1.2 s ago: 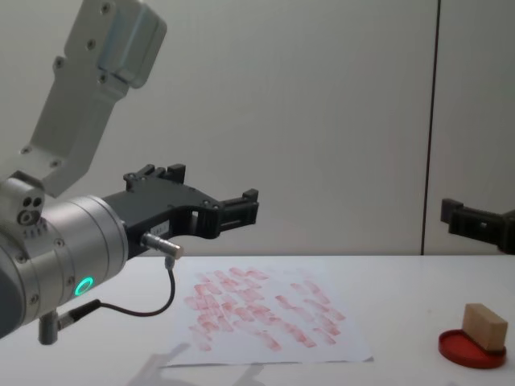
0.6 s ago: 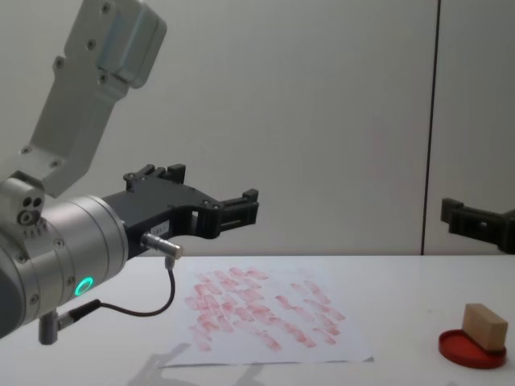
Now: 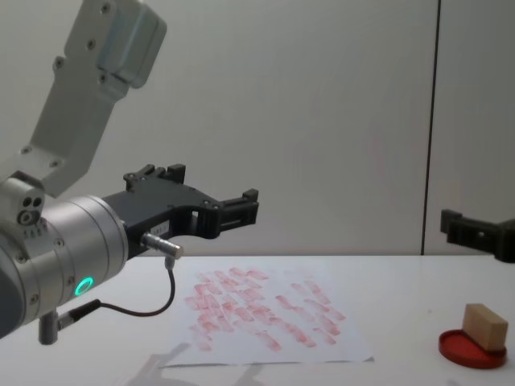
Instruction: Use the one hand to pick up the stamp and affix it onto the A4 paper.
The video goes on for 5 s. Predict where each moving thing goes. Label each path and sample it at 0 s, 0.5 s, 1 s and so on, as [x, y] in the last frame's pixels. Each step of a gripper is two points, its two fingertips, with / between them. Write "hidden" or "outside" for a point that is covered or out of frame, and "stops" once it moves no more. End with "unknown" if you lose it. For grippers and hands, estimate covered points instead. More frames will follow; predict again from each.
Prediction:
wooden block stamp: [484, 328] [484, 328] [484, 328] [484, 328] [484, 328] [486, 330] [487, 331] [482, 315] [460, 275] [406, 254] [335, 297]
right gripper: [445, 221]/[505, 234] [457, 255]/[509, 264] [470, 288]/[513, 294] [454, 308]/[491, 311] [459, 317]/[485, 320] [464, 319]/[485, 322] [469, 321]/[485, 324] [468, 307]/[480, 310] [448, 269]/[461, 272] [394, 245]/[406, 247] [324, 283]/[337, 285]

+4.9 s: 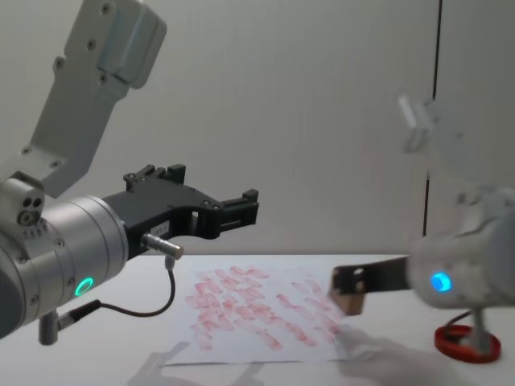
wooden block stamp: [346, 291] [301, 313] [290, 317] [287, 320] [289, 314] [300, 285] [336, 215] [415, 216] [463, 273] [467, 301] [463, 314]
right gripper: [335, 278]/[348, 281] [289, 299]/[304, 300] [277, 302]/[293, 302] [275, 305]/[291, 305] [275, 302]/[291, 301] [286, 273]/[301, 274] [322, 210]/[336, 211] [400, 211]/[414, 213] [448, 268]/[461, 271] [452, 295]/[466, 298] [440, 294]/[460, 297]

